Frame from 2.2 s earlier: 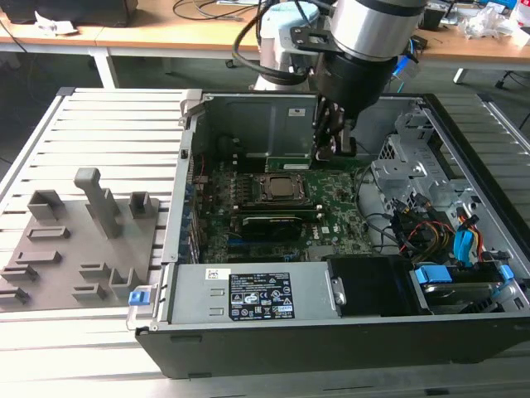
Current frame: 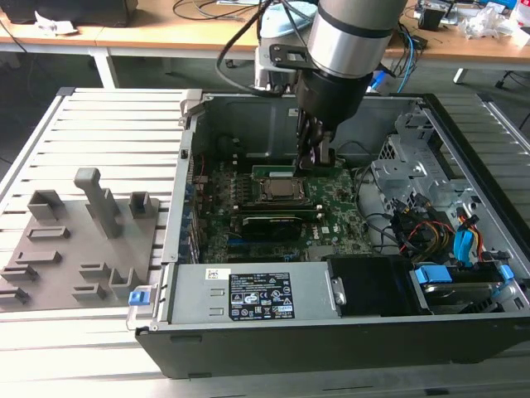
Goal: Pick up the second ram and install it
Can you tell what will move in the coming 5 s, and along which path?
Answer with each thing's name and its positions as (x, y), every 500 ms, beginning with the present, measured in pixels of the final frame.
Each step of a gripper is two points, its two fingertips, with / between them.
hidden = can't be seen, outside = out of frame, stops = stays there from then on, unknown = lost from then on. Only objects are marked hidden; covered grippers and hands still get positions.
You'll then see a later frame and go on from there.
green RAM stick: (291, 172) (291, 180) (290, 185) (289, 190) (286, 194) (283, 199) (280, 203) stops
gripper: (298, 177)/(298, 179) (296, 185)/(296, 187) (296, 189)/(296, 191) (295, 192)/(295, 194) (289, 198)/(290, 200) (282, 199)/(282, 201) (281, 206)/(281, 208) stops

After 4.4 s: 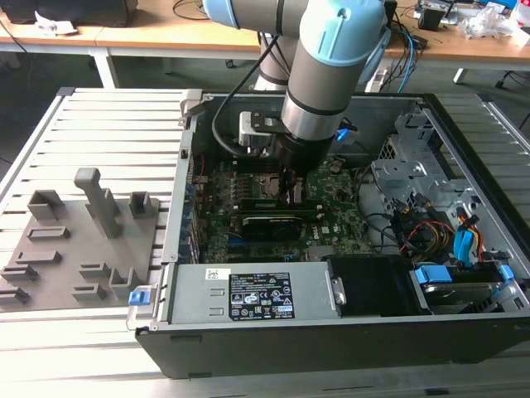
gripper: (280, 208)/(280, 210) (280, 208)/(280, 210) (280, 210)/(280, 211) (281, 209)/(281, 210) (281, 210)/(281, 211) (281, 210)/(281, 212) (281, 204)/(281, 210) (283, 187)/(283, 188) (283, 185)/(283, 185) (287, 185)/(287, 185) (313, 190)/(313, 190)

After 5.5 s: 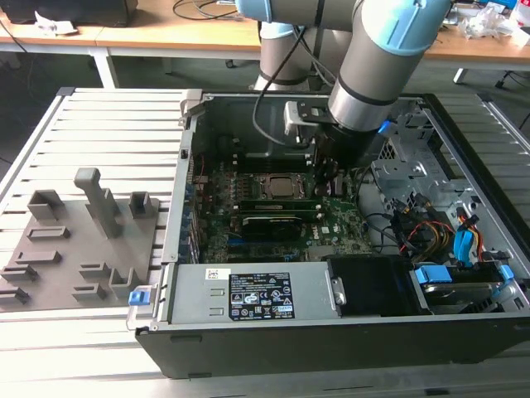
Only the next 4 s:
gripper: (314, 198)/(314, 198) (313, 205)/(313, 206) (309, 200)/(309, 200) (278, 201)/(278, 201) (257, 203)/(257, 203) (251, 205)/(251, 206) (260, 202)/(260, 202) (278, 201)/(278, 201) (284, 192)/(284, 192)

